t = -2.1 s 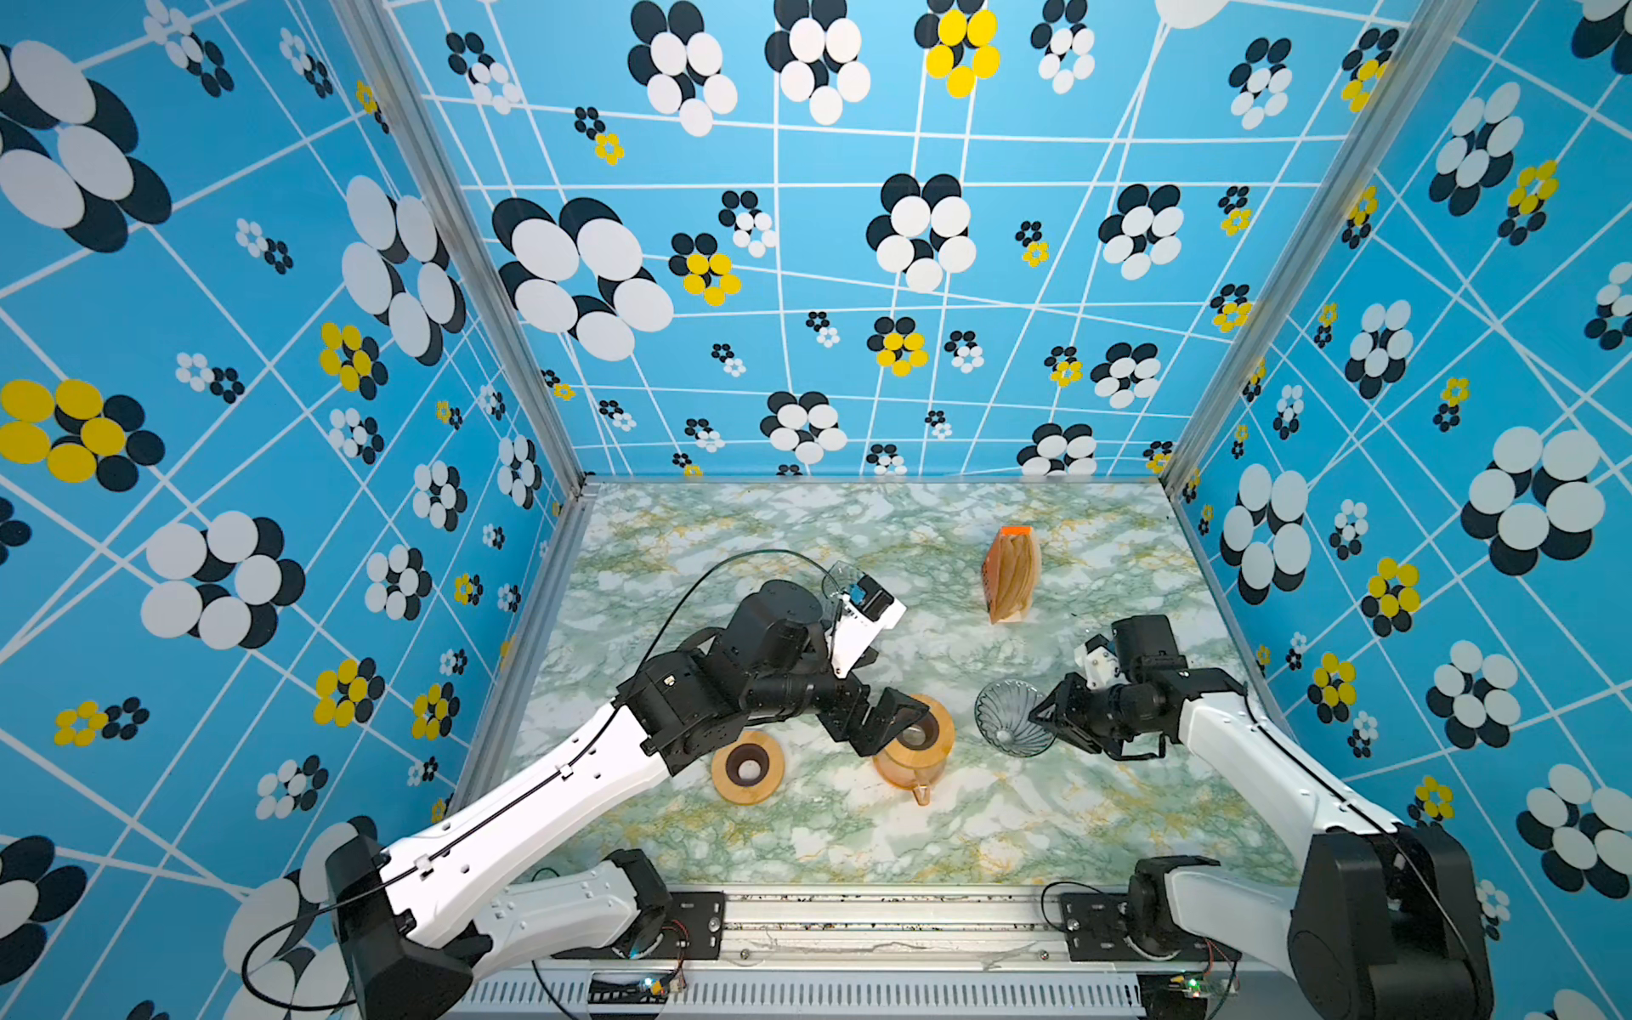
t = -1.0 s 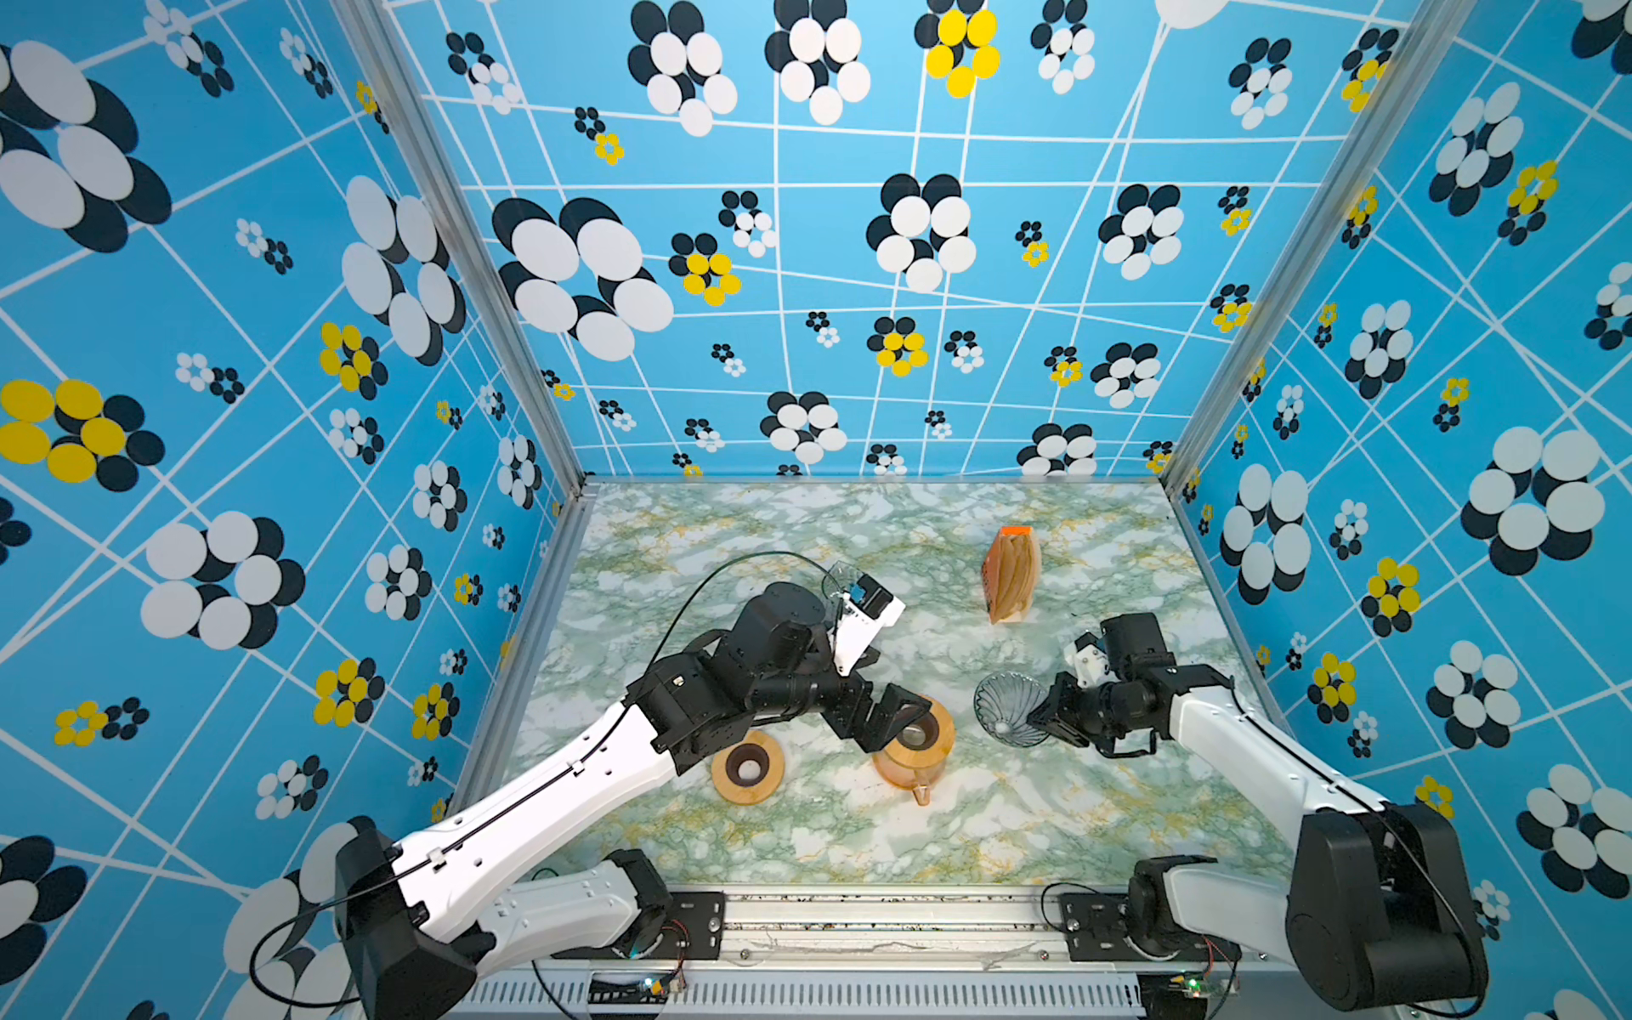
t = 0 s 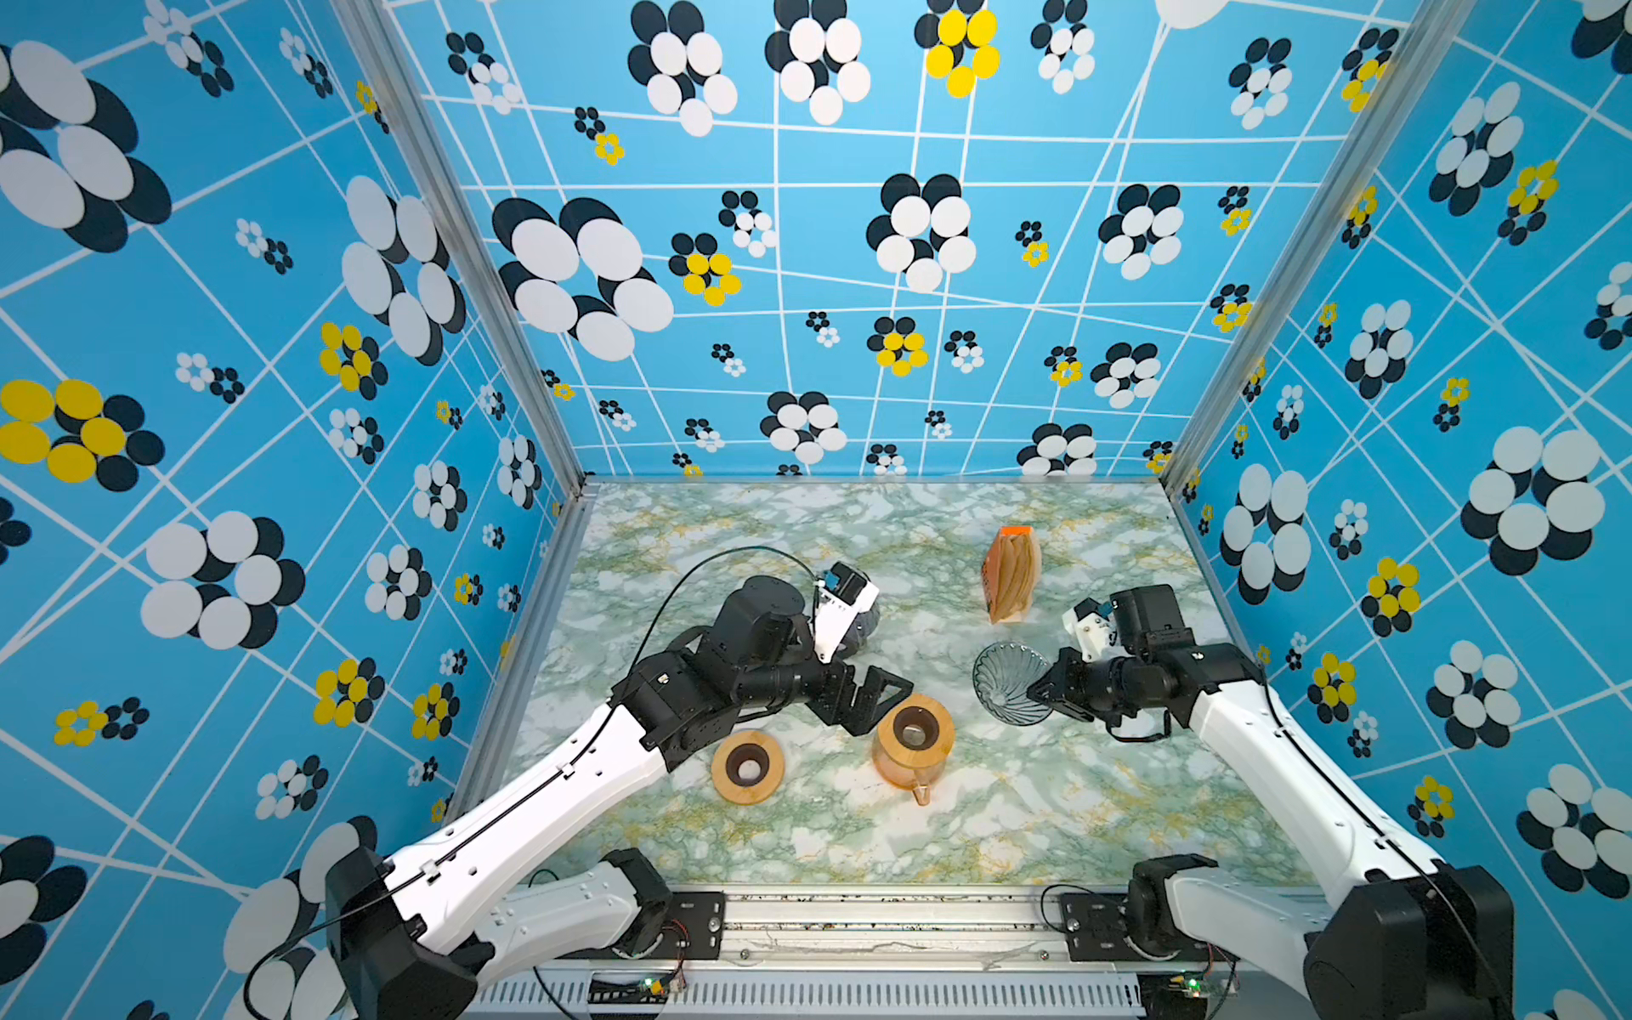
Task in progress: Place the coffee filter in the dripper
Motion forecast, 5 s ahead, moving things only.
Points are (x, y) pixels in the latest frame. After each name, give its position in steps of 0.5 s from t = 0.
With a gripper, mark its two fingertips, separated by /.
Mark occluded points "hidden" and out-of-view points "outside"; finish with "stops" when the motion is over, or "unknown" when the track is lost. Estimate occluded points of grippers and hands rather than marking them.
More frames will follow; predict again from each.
gray ribbed glass dripper: (1015, 683) (985, 689) (955, 694) (930, 700) (928, 704) (923, 707) stops
robot's left gripper: (858, 648)/(910, 688) (845, 645)/(898, 680) (819, 651)/(865, 703) (821, 668)/(865, 721) stops
robot's right gripper: (1028, 693)/(1031, 695) (1014, 675)/(1018, 676) (964, 686)/(968, 686) (948, 699)/(952, 699) (946, 706)/(950, 707) stops

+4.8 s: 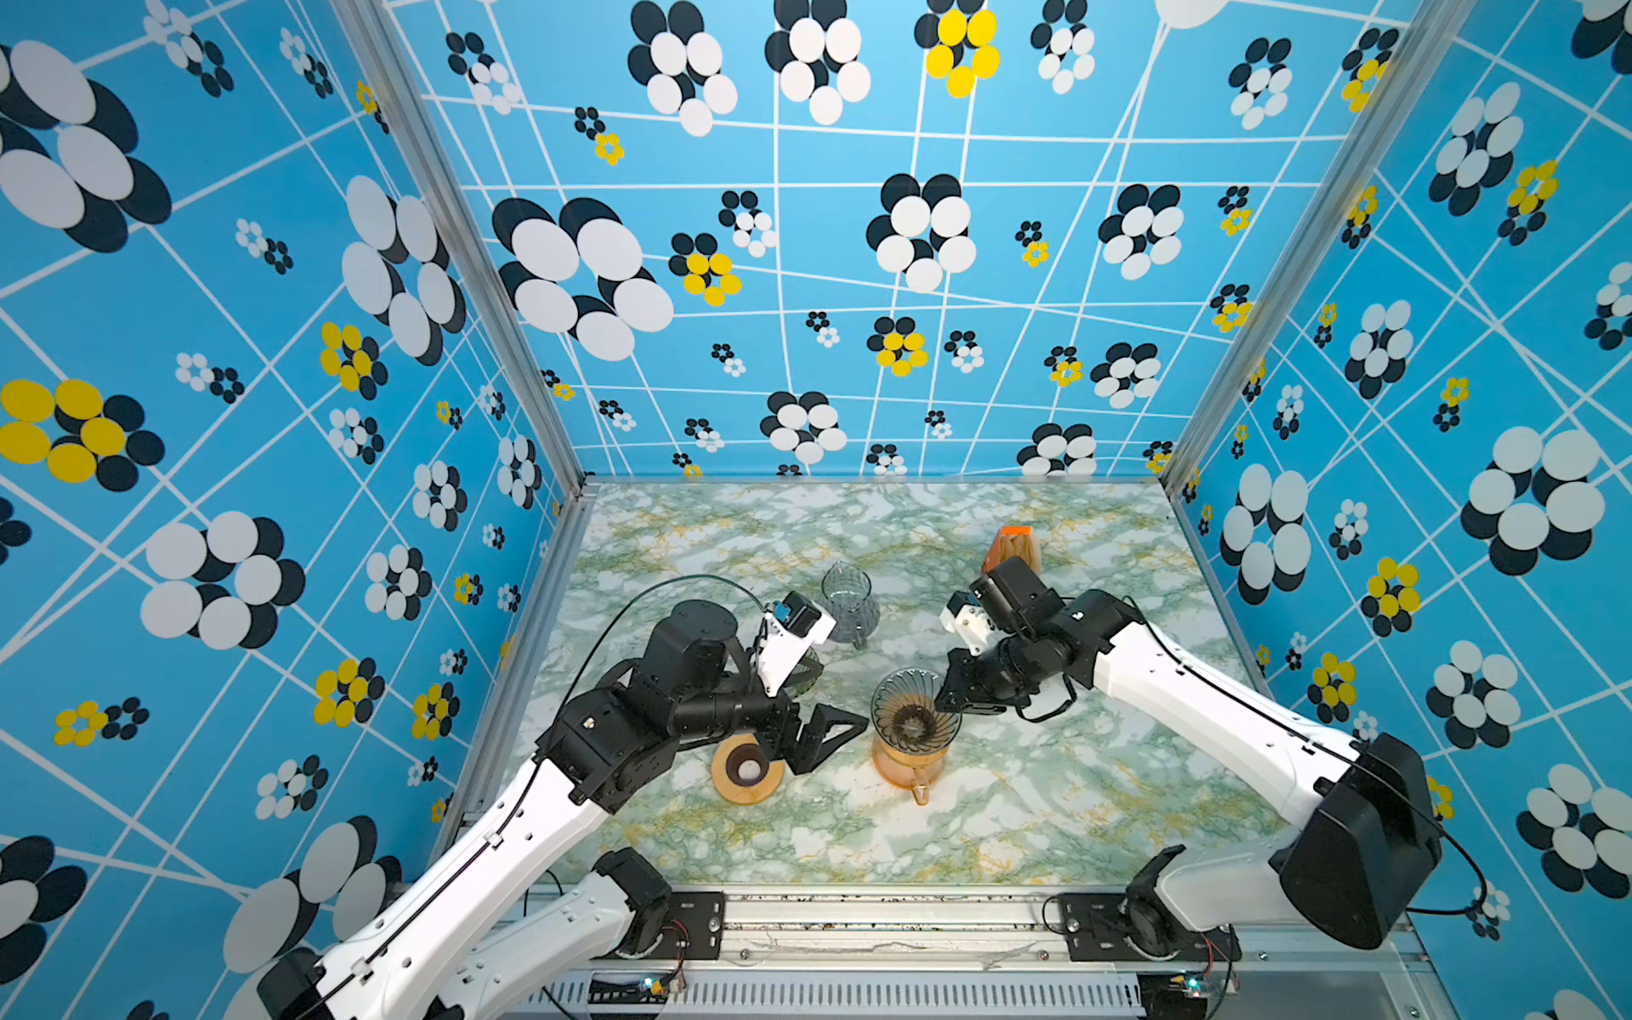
robot's left gripper: (823, 671)/(865, 723) (823, 670)/(865, 723) (823, 670)/(865, 723) (832, 666)/(876, 712) (866, 596)/(914, 634) (886, 584)/(929, 619) (891, 597)/(933, 632) stops
robot's right gripper: (936, 706)/(943, 707) (937, 707)/(942, 708) (935, 708)/(945, 709) (945, 697)/(964, 697) (997, 615)/(1011, 616) (1020, 561)/(1030, 561) (1012, 522)/(1020, 521) (1008, 535)/(1016, 533) (1008, 536)/(1017, 533) (1008, 538)/(1015, 536) (1005, 548)/(1012, 546)

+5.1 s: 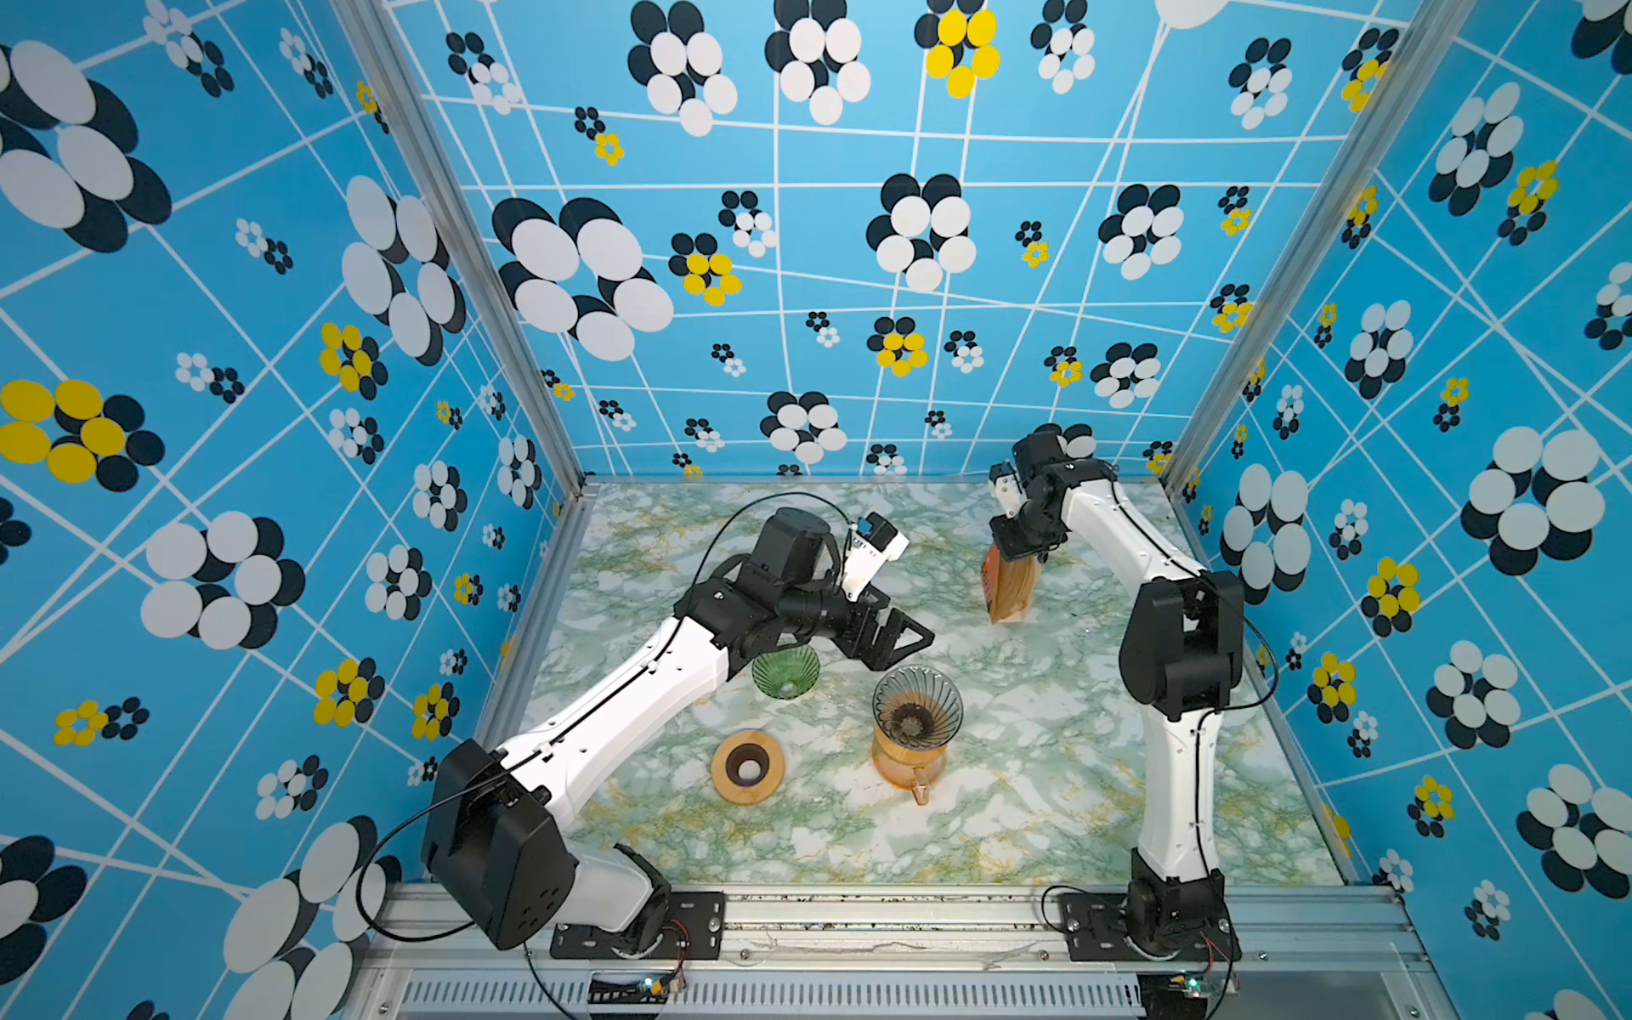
robot's right gripper: (1005, 550)/(1012, 548) (1000, 555)/(1007, 553) (997, 560)/(1004, 559) (1003, 550)/(1005, 550) (1013, 557)/(1015, 556) (1013, 535)/(1014, 535) (1035, 561)/(1036, 561) (1052, 600)/(1054, 600) (1041, 559)/(1043, 560) (1038, 541)/(1039, 541) (1043, 562)/(1044, 562)

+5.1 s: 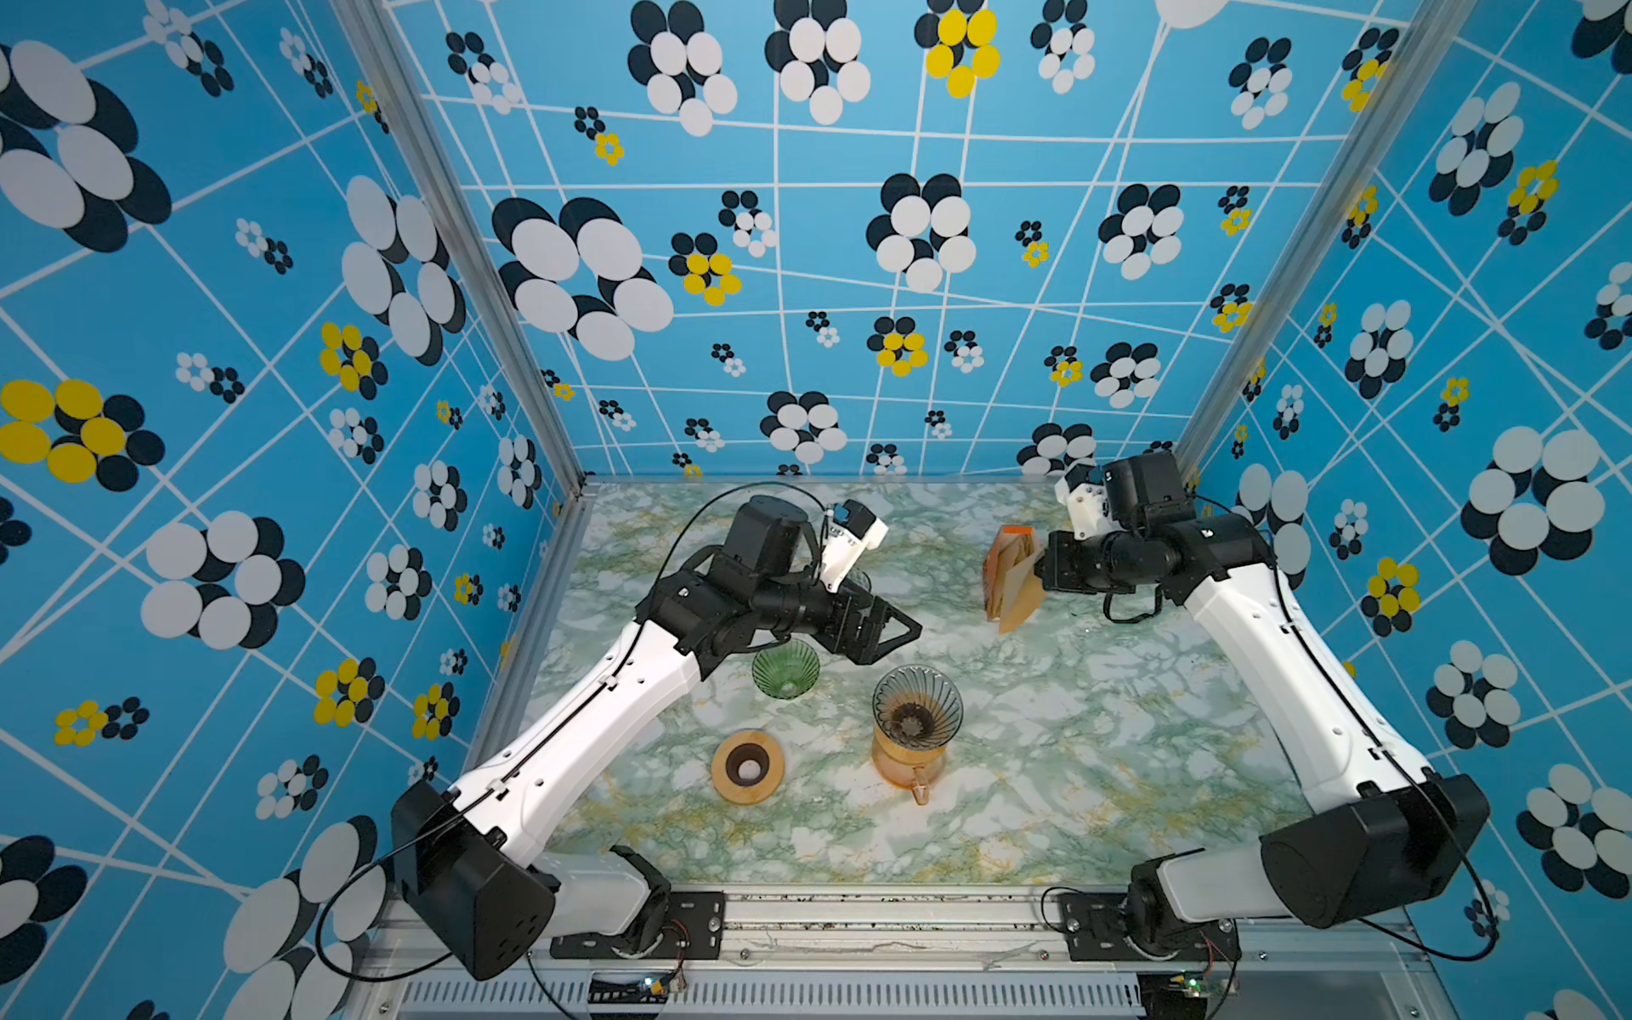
brown paper coffee filter: (1023, 594) (989, 658) (951, 697) (933, 698) (918, 696) stops
robot's left gripper: (873, 601)/(919, 631) (820, 653)/(868, 691) (817, 679)/(860, 722) (816, 678)/(860, 718) (815, 676)/(874, 692) (841, 687)/(909, 691) (844, 701)/(912, 701) (842, 703)/(910, 703) (837, 699)/(905, 698) stops
robot's right gripper: (1035, 570)/(1036, 570) (993, 630)/(995, 630) (949, 676)/(951, 675) (927, 675)/(937, 670) (930, 669)/(957, 657) (923, 683)/(981, 669) (924, 682)/(987, 671) (926, 685)/(990, 672) (930, 695)/(994, 680) (930, 704)/(994, 688) (928, 709)/(991, 694)

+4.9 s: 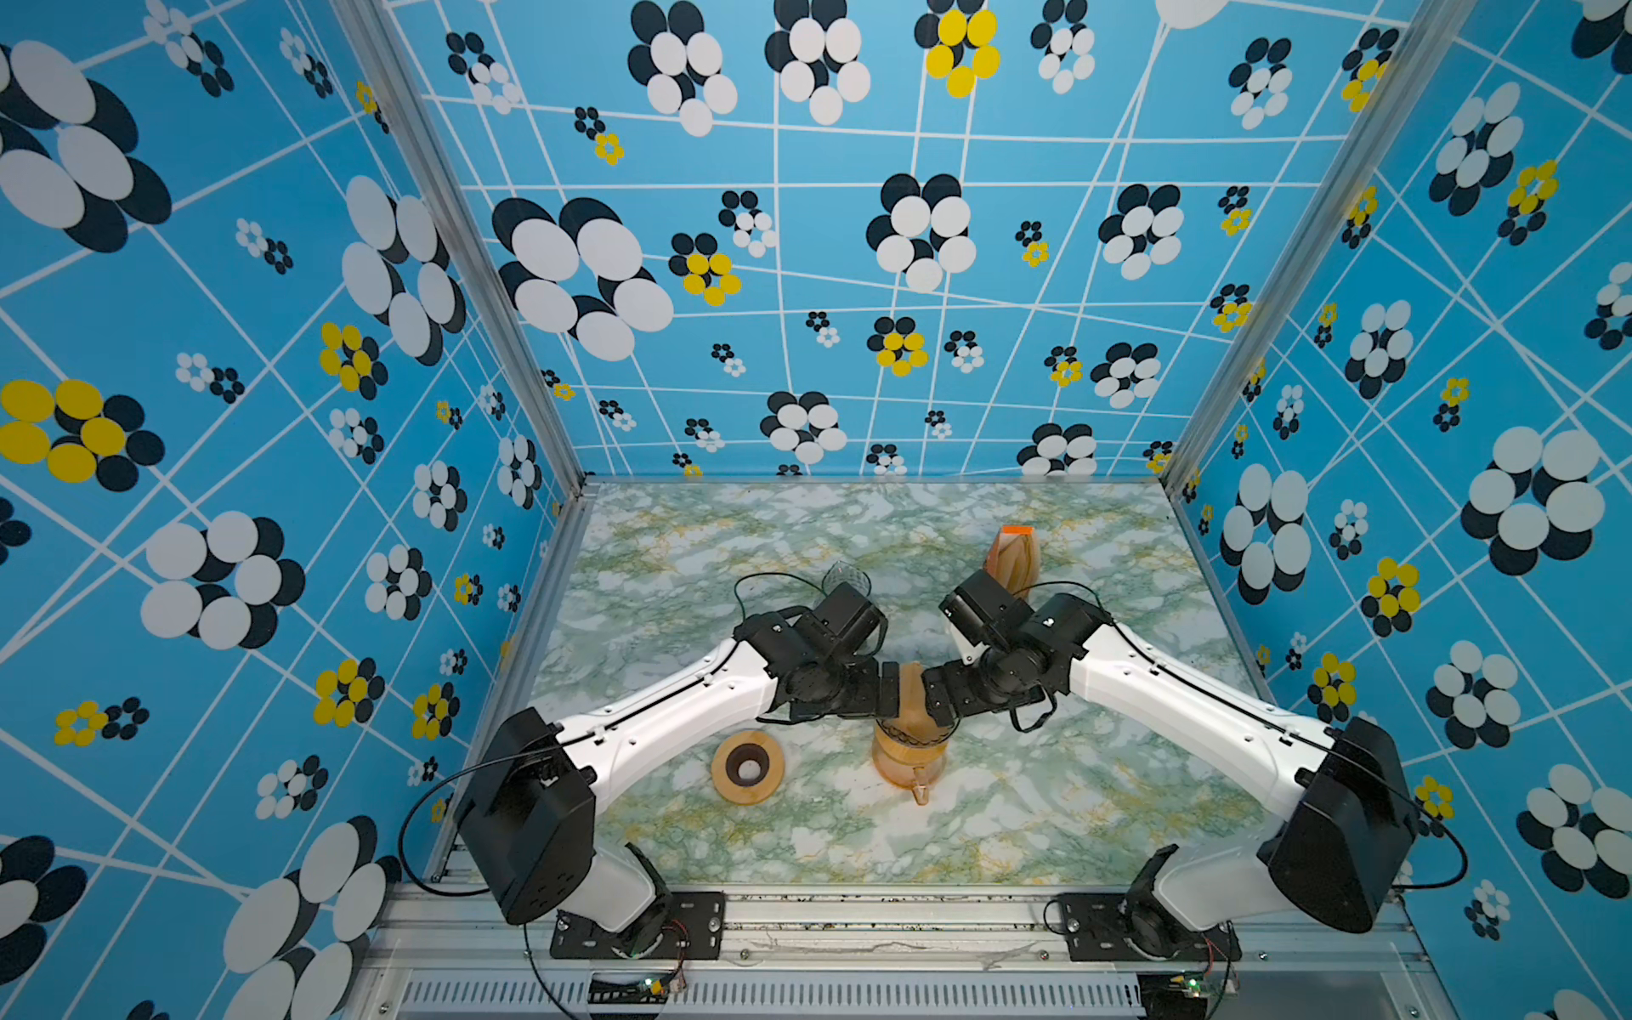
robot's right gripper: (929, 709)/(992, 693) (929, 712)/(990, 697) (923, 706)/(980, 691) (930, 700)/(968, 691) (938, 690)/(967, 683) (939, 697)/(966, 689) (942, 709)/(969, 700) (941, 714)/(966, 706) (932, 709)/(961, 701) (916, 688)/(946, 680) (922, 691)/(949, 684)

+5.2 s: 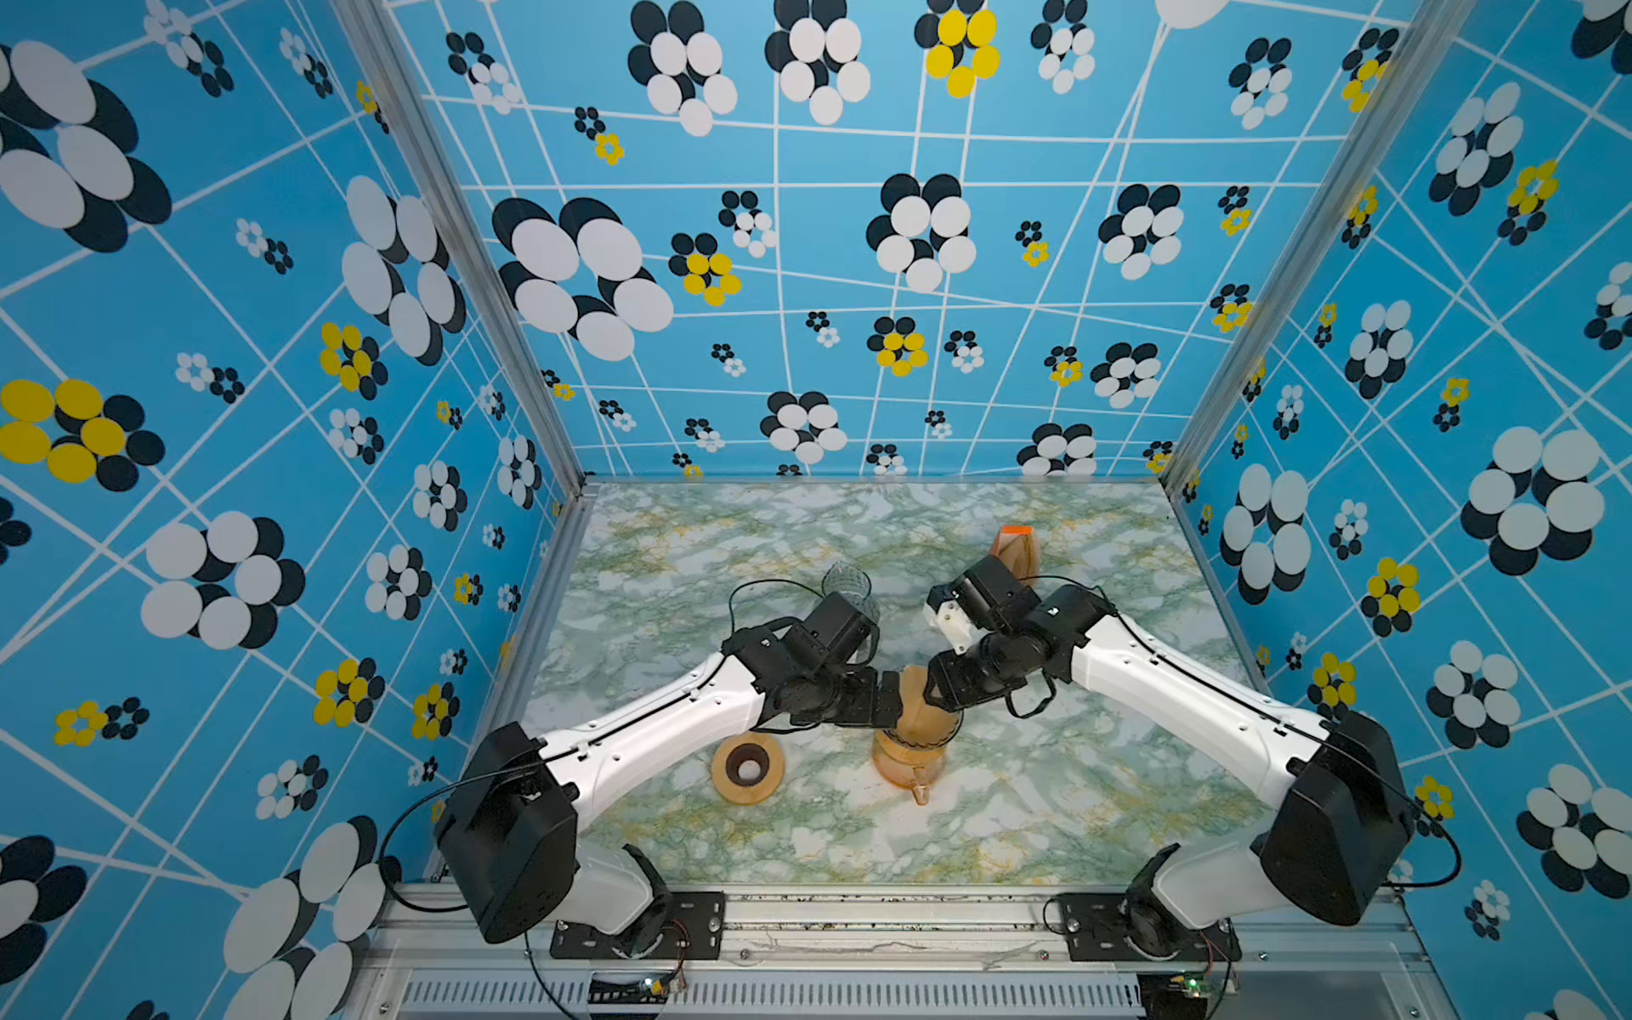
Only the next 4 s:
robot's left gripper: (835, 709)/(900, 711) (833, 710)/(898, 710) (838, 704)/(902, 703) (829, 689)/(890, 685) (809, 690)/(861, 701) (788, 702)/(833, 742) (782, 717)/(825, 761) stops
robot's right gripper: (926, 699)/(952, 691) (926, 697)/(953, 689) (930, 695)/(957, 688) (949, 689)/(978, 684) (951, 738)/(977, 727) (928, 791)/(950, 780) (916, 791)/(934, 785) stops

